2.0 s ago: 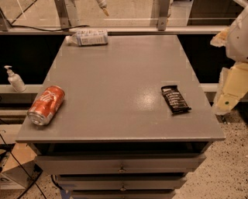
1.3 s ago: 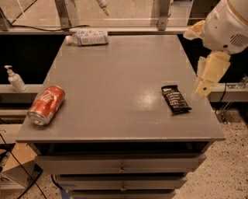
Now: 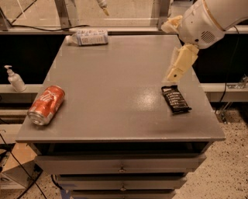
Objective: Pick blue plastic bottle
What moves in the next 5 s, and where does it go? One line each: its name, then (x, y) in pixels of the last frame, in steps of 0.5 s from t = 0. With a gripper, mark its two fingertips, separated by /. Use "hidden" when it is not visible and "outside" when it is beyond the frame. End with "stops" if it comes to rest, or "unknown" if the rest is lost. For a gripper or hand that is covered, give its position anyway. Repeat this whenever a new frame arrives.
robot gripper: (167, 82)/(163, 28) (153, 73)/(154, 23) (139, 65)/(146, 21) (134, 59)/(139, 18) (130, 57)/(135, 17) (124, 54)/(132, 16) (118, 52)/(128, 16) (114, 51)/(126, 16) (110, 51)/(123, 16) (107, 49)/(121, 16) (104, 48)/(121, 15)

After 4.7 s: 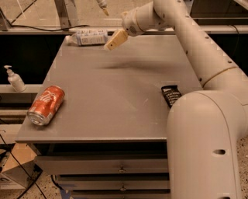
robot gripper: (106, 49)/(122, 15) (103, 47)/(120, 15) (100, 47)/(118, 16) (98, 48)/(116, 18) (96, 48)/(114, 19) (95, 48)/(112, 19) (94, 48)/(110, 18) (93, 48)/(108, 19) (93, 49)/(108, 19) (93, 49)/(106, 23) (94, 45)/(102, 30)

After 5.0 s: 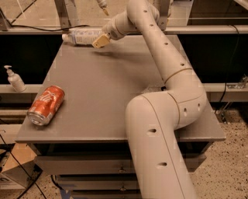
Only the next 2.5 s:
blue plastic bottle: (84, 38) (79, 36) (65, 35) stops
robot gripper: (94, 45)/(102, 30) (96, 42)/(98, 34) (98, 37)/(97, 34) (99, 35)/(98, 32) (99, 32)/(98, 29) (99, 30)/(98, 27)

